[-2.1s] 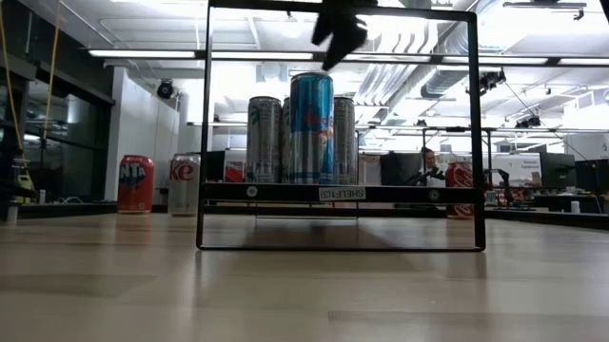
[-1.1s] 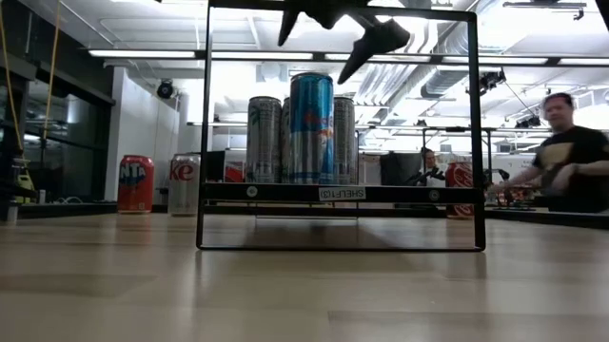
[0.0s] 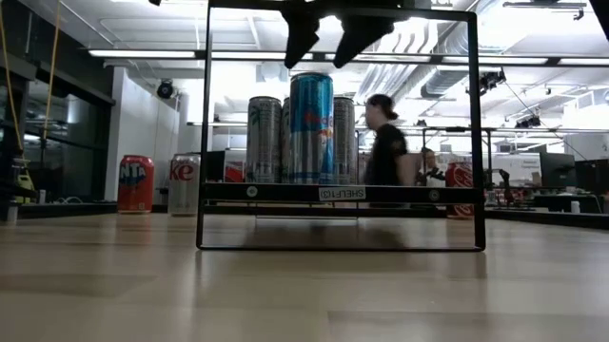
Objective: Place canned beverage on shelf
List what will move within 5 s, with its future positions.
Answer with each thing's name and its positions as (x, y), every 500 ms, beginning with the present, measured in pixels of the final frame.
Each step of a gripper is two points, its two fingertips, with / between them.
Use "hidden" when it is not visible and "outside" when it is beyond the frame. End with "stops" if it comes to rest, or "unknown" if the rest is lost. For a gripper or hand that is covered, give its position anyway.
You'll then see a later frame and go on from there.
blue and silver Red Bull can: (311, 132) (311, 132) (310, 132) (325, 127) (350, 118) (359, 137) (348, 139) stops
robot's right gripper: (334, 66)/(289, 68) (331, 95)/(282, 87) (326, 104)/(288, 98) (313, 85)/(309, 88) (344, 90)/(367, 96) (349, 114)/(374, 115) (339, 112)/(363, 116) (336, 113)/(366, 116) (330, 101)/(356, 107) (333, 66)/(327, 73) (361, 83)/(333, 92)

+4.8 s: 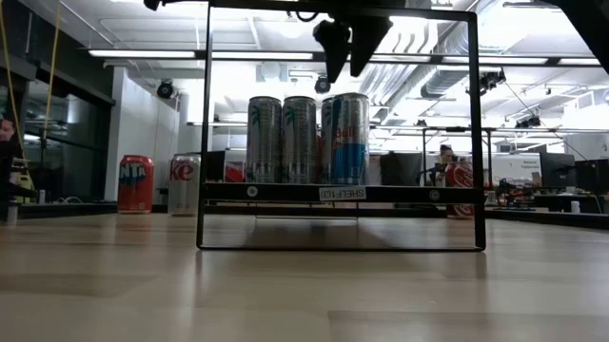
robot's left gripper: outside outside outside outside outside outside outside outside outside outside (225, 28)/(225, 25)
robot's right gripper: (353, 78)/(332, 84) (372, 102)/(338, 109) (365, 108)/(336, 112) (353, 108)/(341, 112) (345, 112)/(342, 114) (348, 110)/(338, 113) (346, 50)/(337, 65) (426, 61)/(418, 76) (440, 92)/(438, 103) (419, 90)/(419, 96) (417, 85)/(417, 85)

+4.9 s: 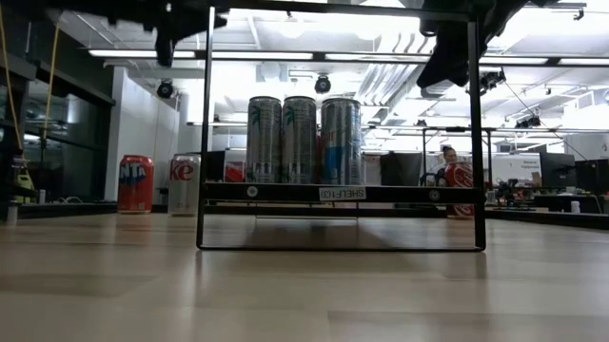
blue and silver Red Bull can: (343, 143) (343, 143) (343, 143) (339, 143) (331, 143) (322, 143) (319, 143) (314, 143) (300, 143) (278, 143) (274, 143)
robot's left gripper: (229, 20)/(229, 16) (221, 33)/(221, 32) (220, 20)/(220, 20) (216, 10)/(216, 10) (217, 10)/(217, 10) (217, 11)/(217, 10) (217, 10)/(217, 10) (217, 11)/(217, 10) (217, 11)/(217, 11) (217, 12)/(217, 12) (212, 86)/(212, 86)
robot's right gripper: (417, 85)/(417, 85) (419, 92)/(419, 92) (395, 123)/(395, 123) (373, 143)/(373, 143) (353, 153)/(353, 153) (339, 138)/(339, 138) (339, 136)/(339, 136) (336, 130)/(336, 130) (310, 132)/(310, 132) (290, 128)/(290, 128) (291, 130)/(291, 130)

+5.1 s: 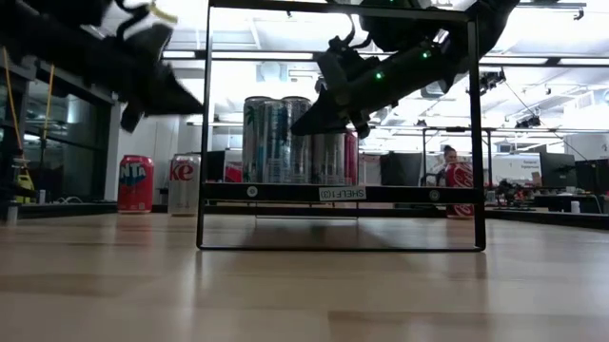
robot's left gripper: (207, 115)/(207, 115) (220, 153)/(220, 153) (239, 159)/(239, 159) (247, 160)/(247, 160) (247, 150)/(247, 150) (226, 94)/(226, 94) (219, 57)/(219, 57) stops
robot's right gripper: (293, 131)/(293, 131) (293, 131)/(293, 131) (293, 131)/(293, 131) (293, 131)/(293, 131) (292, 129)/(292, 129) (298, 146)/(298, 146) (280, 144)/(280, 144) (292, 143)/(292, 143) (300, 137)/(300, 137) (302, 137)/(302, 137) (318, 119)/(318, 119)

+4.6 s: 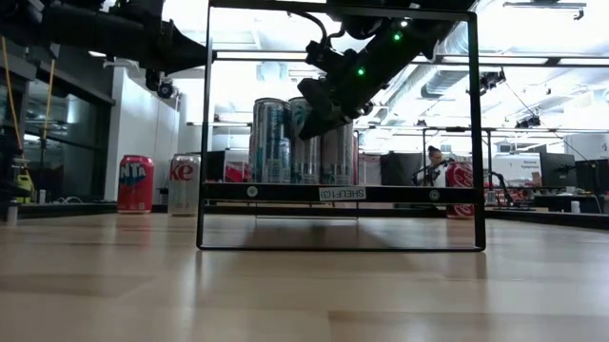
robot's left gripper: (216, 59)/(216, 59) (216, 59)/(216, 59) (219, 11)/(219, 11) (219, 7)/(219, 7) (218, 8)/(218, 8) (217, 16)/(218, 13) (217, 24)/(217, 19) stops
robot's right gripper: (302, 137)/(302, 137) (341, 105)/(341, 105) (405, 11)/(405, 11) (410, 6)/(410, 6) (411, 14)/(412, 17) outside/(412, 40) outside/(471, 5) outside outside outside outside

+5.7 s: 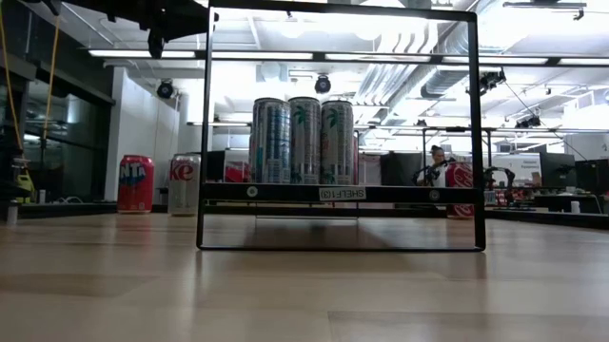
blue and silver Red Bull can: hidden (336, 57) (364, 102) (377, 116) (377, 123) (378, 130) stops
robot's right gripper: outside (339, 32)/(351, 53) (351, 89)/(362, 98) (375, 93)/(389, 104) (372, 99)/(389, 107) (373, 108)/(392, 116) (368, 109)/(386, 118) (363, 109)/(388, 120) (367, 89)/(382, 109) (391, 73)/(359, 94) (399, 78)/(347, 91)

